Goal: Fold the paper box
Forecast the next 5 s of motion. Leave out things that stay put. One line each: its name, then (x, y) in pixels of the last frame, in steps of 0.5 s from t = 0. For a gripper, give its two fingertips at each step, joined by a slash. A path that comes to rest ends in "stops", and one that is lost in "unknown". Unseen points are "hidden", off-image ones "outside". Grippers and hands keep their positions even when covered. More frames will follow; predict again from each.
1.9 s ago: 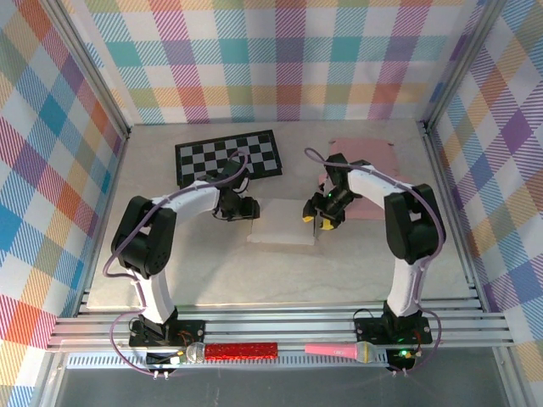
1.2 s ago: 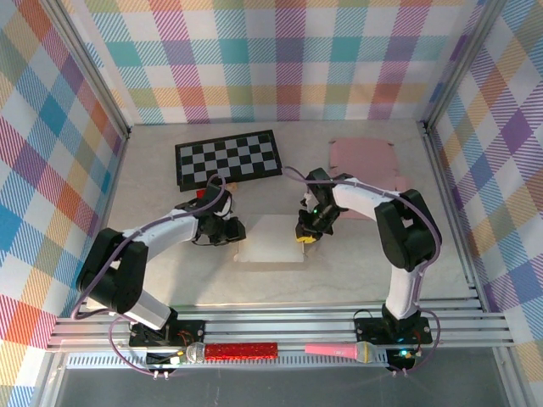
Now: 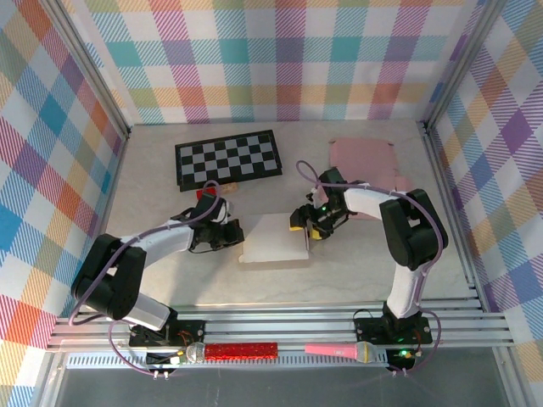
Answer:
white paper box: (274, 239) (271, 231) (267, 220) (278, 223) (286, 227) (288, 231) (289, 234) stops
robot's left gripper: (241, 239)/(241, 239) (237, 237)/(237, 237) (229, 220)/(238, 219) (242, 228)/(251, 240) (248, 230)/(256, 249) (259, 234)/(263, 247) (261, 240)/(263, 247) stops
robot's right gripper: (290, 229)/(304, 236) (285, 225)/(294, 232) (285, 213)/(289, 219) (299, 211)/(303, 218) (306, 217)/(309, 225) (309, 227)/(312, 235) (310, 225)/(317, 245) (338, 215)/(347, 228) (324, 240)/(333, 251) (316, 225)/(324, 236) (316, 227)/(320, 233)

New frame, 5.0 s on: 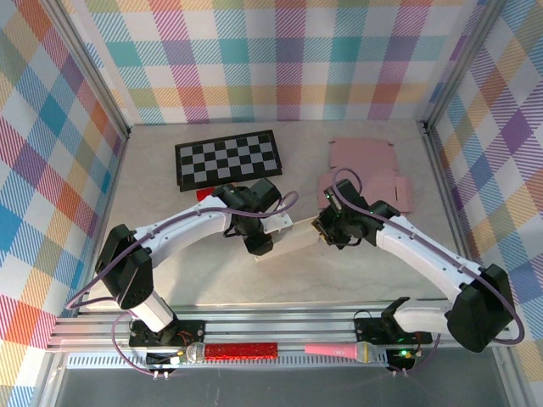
robot's left gripper: (261, 240)/(265, 249) (261, 240)/(264, 247) (259, 239)/(262, 246) (258, 239)/(262, 246) (257, 239)/(260, 246) (257, 239)/(260, 246) (258, 239)/(261, 245) (256, 237)/(260, 244) (254, 235)/(259, 244) (251, 222)/(263, 238) (247, 213)/(256, 220)
robot's right gripper: (316, 227)/(321, 233) (321, 187)/(335, 190) (315, 209)/(325, 210) (313, 214)/(323, 213) (313, 215)/(320, 214) (314, 216)/(319, 215) (317, 214)/(318, 214) stops

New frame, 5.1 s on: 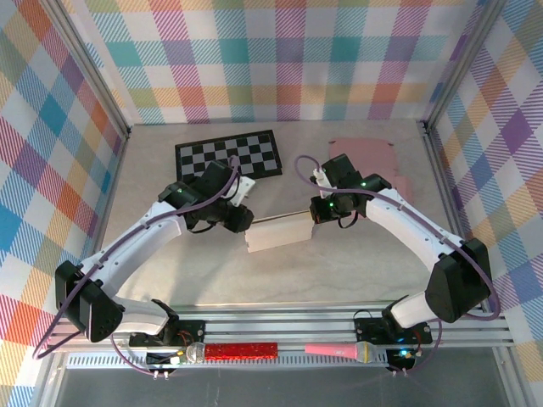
robot's left gripper: (241, 216)/(248, 220) (234, 229)/(242, 232) (236, 226)/(243, 229) (241, 228)/(242, 228) (245, 230)/(245, 230) (247, 231)/(247, 231) (248, 230)/(248, 230) (248, 232)/(248, 232) (248, 235)/(248, 235) stops
robot's right gripper: (314, 214)/(314, 214) (314, 214)/(314, 214) (314, 214)/(314, 214) (313, 214)/(313, 214) (313, 213)/(313, 213) (314, 212)/(314, 212) (314, 212)/(314, 212) (313, 211)/(313, 211) (313, 212)/(314, 212) (312, 216)/(328, 222) (310, 205)/(319, 220)

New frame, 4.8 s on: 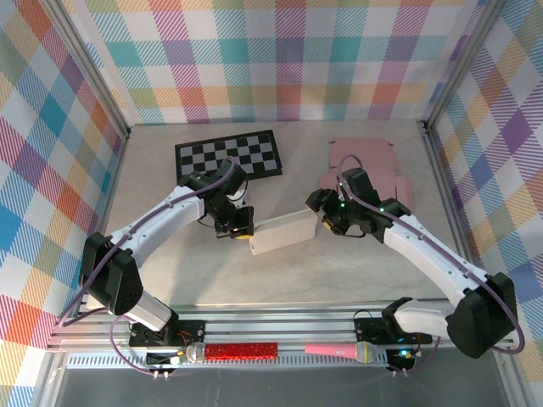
white paper box: (283, 231) (282, 231) (282, 231) (282, 231) (282, 232) (281, 233) (281, 235) (281, 236) (282, 236) (283, 236) (266, 234)
robot's left gripper: (250, 237)/(250, 237) (250, 237)/(250, 237) (244, 231)/(256, 227) (246, 233)/(254, 227) (247, 234)/(251, 230) (248, 235)/(252, 233) (246, 236)/(253, 233) (241, 241)/(248, 236) (246, 240)/(249, 238) (248, 239)/(252, 238) (236, 239)/(246, 236)
robot's right gripper: (309, 204)/(322, 219) (312, 210)/(318, 221) (313, 213)/(316, 218) (314, 216)/(316, 219) (313, 216)/(315, 220) (313, 215)/(318, 222) (315, 217)/(318, 223) (314, 217)/(317, 223) (313, 216)/(322, 229) (312, 206)/(321, 230) (303, 220)/(306, 231)

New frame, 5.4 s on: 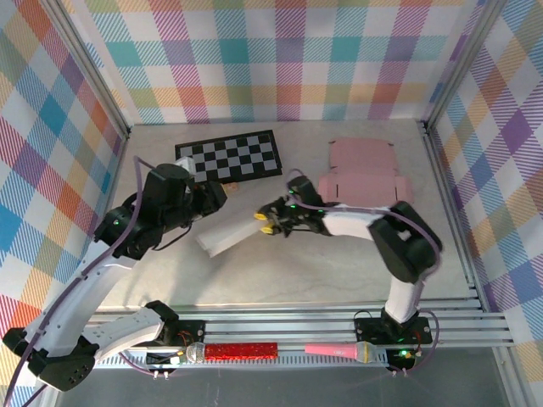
white paper box: (232, 231) (186, 239) (183, 243) stops
flat pink paper box blank: (364, 181) (364, 181) (364, 181) (364, 181) (360, 185) (327, 213) (307, 230) stops
robot's left gripper: (211, 197)/(222, 192) (196, 204)/(208, 199) (196, 209)/(207, 204) (210, 207)/(221, 203) (255, 215)/(263, 210) (258, 227)/(266, 221) (261, 232)/(269, 226) (264, 245)/(271, 239) (266, 247)/(273, 241) stops
robot's right gripper: (256, 218)/(259, 225) (201, 221)/(205, 226) (199, 224)/(211, 236) (246, 202)/(268, 216) (342, 193)/(356, 207) (282, 226)/(295, 243) (340, 195)/(351, 214) (339, 216)/(347, 233) (344, 226)/(356, 241) (340, 239)/(350, 252) (340, 235)/(347, 246)

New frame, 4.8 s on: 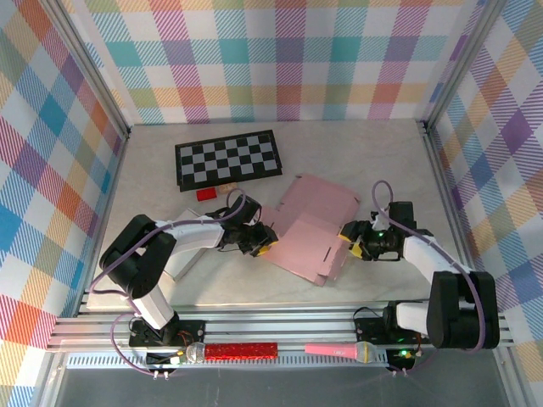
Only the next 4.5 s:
flat pink paper box blank: (307, 229) (307, 228) (309, 223) (309, 209) (308, 193) (306, 176) (309, 165) (311, 161) (316, 162) (337, 164)
robot's left gripper: (268, 249)/(276, 243) (269, 248)/(276, 243) (268, 247)/(277, 240) (258, 230)/(264, 214) (269, 203)/(270, 198) (276, 171)/(276, 171) (282, 163)/(282, 162) (280, 161)/(280, 161) (282, 164)/(281, 159) (258, 163)/(266, 149)
robot's right gripper: (339, 235)/(347, 247) (341, 239)/(345, 244) (339, 247)/(339, 247) (340, 217)/(340, 217) (343, 212)/(343, 212) (339, 205)/(344, 222) (312, 180)/(315, 198) (308, 172)/(310, 183) (309, 170)/(309, 170) (341, 150)/(341, 150)

